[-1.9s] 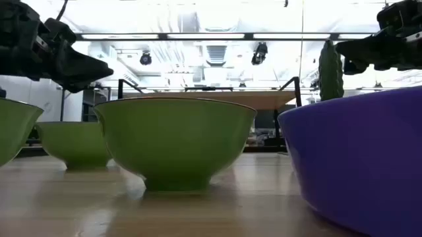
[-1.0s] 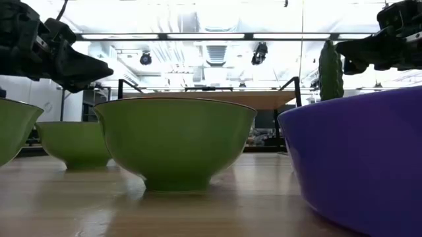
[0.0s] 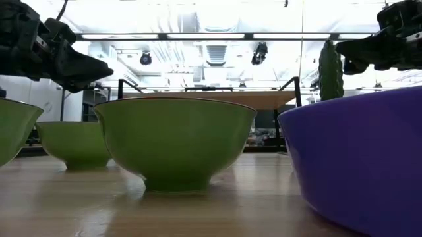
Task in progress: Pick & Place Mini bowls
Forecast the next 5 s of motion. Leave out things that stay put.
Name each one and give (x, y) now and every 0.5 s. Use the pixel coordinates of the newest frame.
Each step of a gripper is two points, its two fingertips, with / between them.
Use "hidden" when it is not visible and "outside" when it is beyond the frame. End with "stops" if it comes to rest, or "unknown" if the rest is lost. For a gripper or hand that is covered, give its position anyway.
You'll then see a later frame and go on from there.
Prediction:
purple mini bowl: hidden hidden hidden hidden hidden hidden hidden hidden hidden (277, 65) (253, 60)
robot's right gripper: (336, 47)/(336, 47) (337, 45)/(337, 45) (343, 45)/(343, 45) (372, 21)/(362, 29) (390, 22)/(368, 32) (379, 90)/(358, 92) (400, 141)/(378, 138) (386, 140)/(380, 139) (360, 115)/(359, 115) (300, 45)/(300, 45) (259, 49)/(259, 49)

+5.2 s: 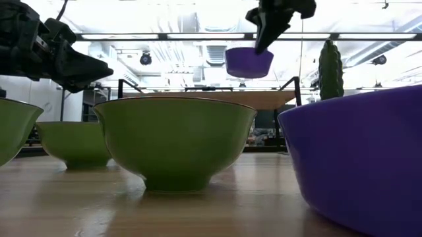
purple mini bowl: (249, 63) (253, 75) (256, 86) stops
robot's right gripper: (257, 54)/(257, 54) (257, 65)/(257, 65) (261, 79)/(261, 79) (261, 79)/(261, 79) (262, 79)/(261, 79) (251, 53)/(248, 52) (284, 10)/(273, 14) outside outside outside outside

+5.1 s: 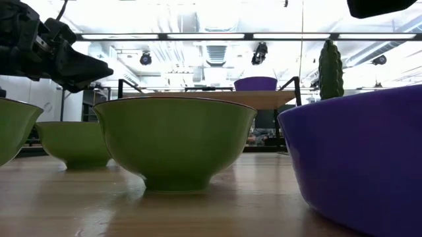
purple mini bowl: (378, 160) (378, 160) (375, 162) (347, 96) (283, 27) (258, 30) (251, 52) (252, 64) (254, 74) (254, 76) (254, 79)
robot's right gripper: outside outside outside outside (314, 0)/(314, 0) (268, 22)/(268, 22) (256, 46)/(256, 46) (258, 64)/(258, 64) (258, 67)/(258, 67) (260, 70)/(260, 70) (257, 70)/(257, 70)

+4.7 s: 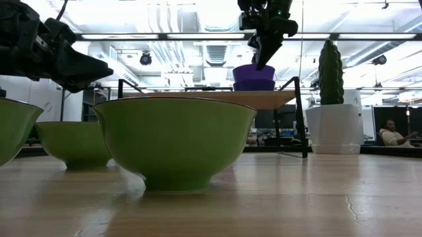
purple mini bowl: (254, 76) (255, 81) (255, 81) (255, 81) (255, 82) (255, 85) stops
robot's right gripper: (258, 69)/(258, 69) (259, 71)/(258, 71) (259, 66)/(257, 66) (257, 64)/(257, 64) (257, 71)/(257, 71) (259, 73)/(259, 73) (250, 54)/(250, 54) (245, 40)/(242, 41) (238, 60)/(225, 61) (241, 107)/(227, 107) (230, 116)/(219, 115)

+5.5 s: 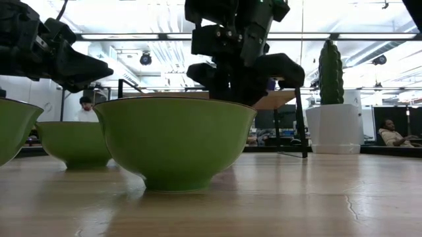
purple mini bowl: hidden hidden hidden hidden (228, 78) (242, 54) (251, 48) (254, 67) (256, 75) (256, 76) (256, 78)
robot's right gripper: (225, 128)/(215, 126) (227, 139)/(219, 137) (228, 144)/(225, 144) (231, 127)/(231, 127) (246, 64)/(246, 64) (251, 40)/(251, 40) (257, 45)/(257, 45) (258, 62)/(258, 62) (257, 68)/(257, 68) (262, 71)/(262, 71) (263, 70)/(261, 70)

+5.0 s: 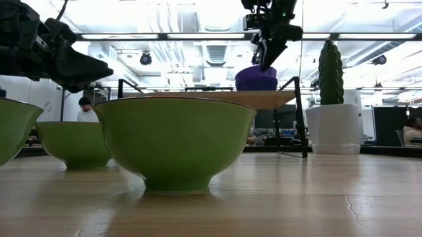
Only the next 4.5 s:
robot's right gripper: (263, 70)/(261, 70) (261, 59)/(259, 59) (258, 63)/(257, 63) (259, 69)/(259, 69) (257, 46)/(257, 46) (271, 3)/(271, 3) (302, 11)/(302, 11) (328, 28)/(328, 28) (334, 43)/(334, 43) (328, 59)/(328, 59)

